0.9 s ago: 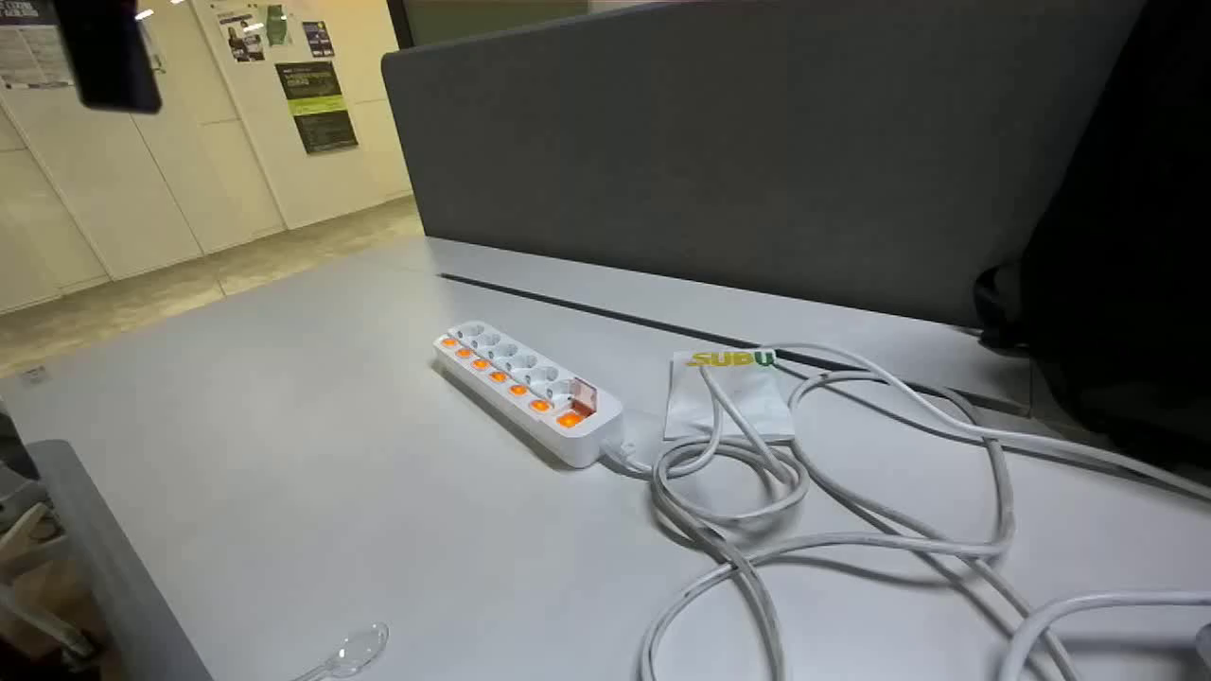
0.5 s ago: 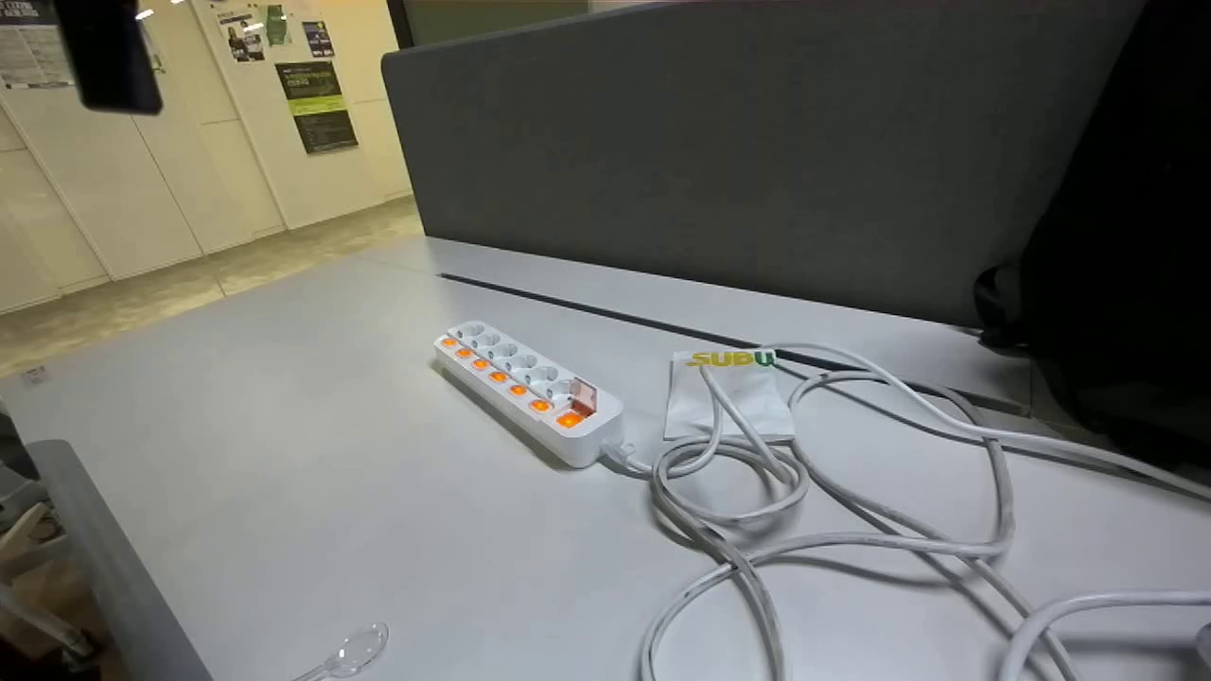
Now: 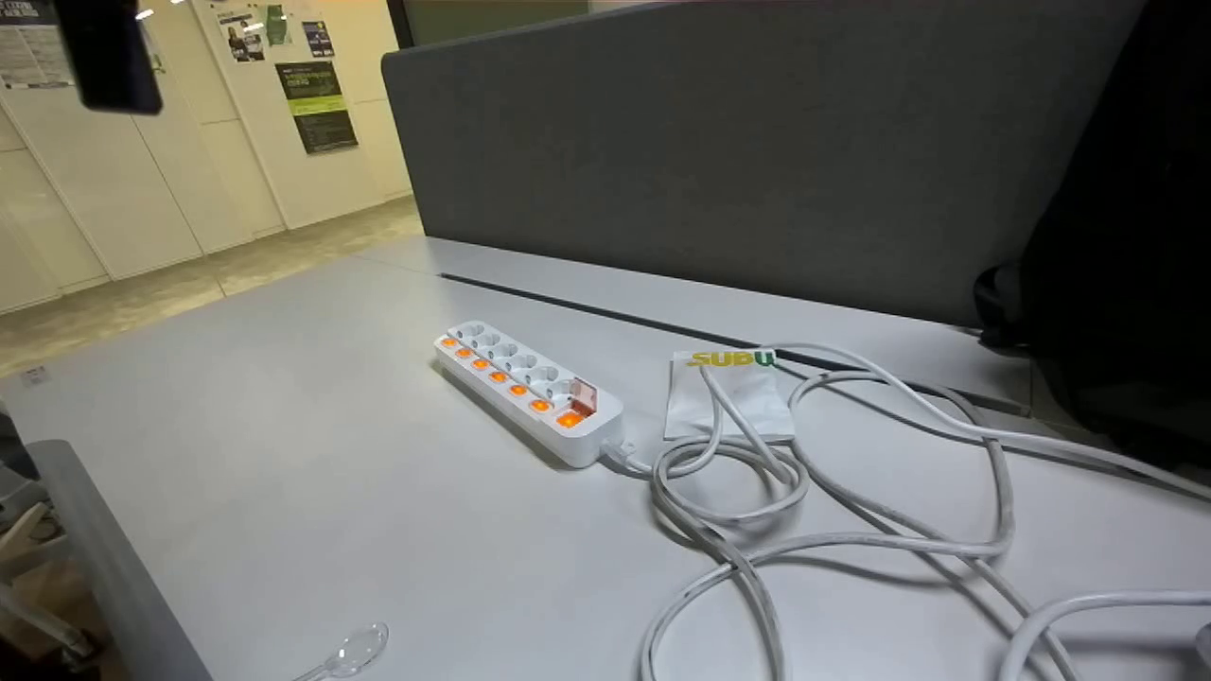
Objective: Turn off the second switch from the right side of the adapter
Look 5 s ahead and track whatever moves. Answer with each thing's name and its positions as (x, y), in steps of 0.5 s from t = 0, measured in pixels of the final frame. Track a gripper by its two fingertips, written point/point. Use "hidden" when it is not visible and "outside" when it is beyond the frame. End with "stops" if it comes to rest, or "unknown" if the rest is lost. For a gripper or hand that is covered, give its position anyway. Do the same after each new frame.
black robot gripper: (117, 108)/(134, 110) (156, 106)/(171, 106) (363, 144)/(420, 89) (450, 264)/(484, 263) (510, 322)/(519, 322) (520, 341)/(527, 341) (518, 346)/(526, 346) (533, 373)/(540, 373) (534, 384)/(542, 385) (535, 395)/(543, 396) (536, 403)/(543, 405)

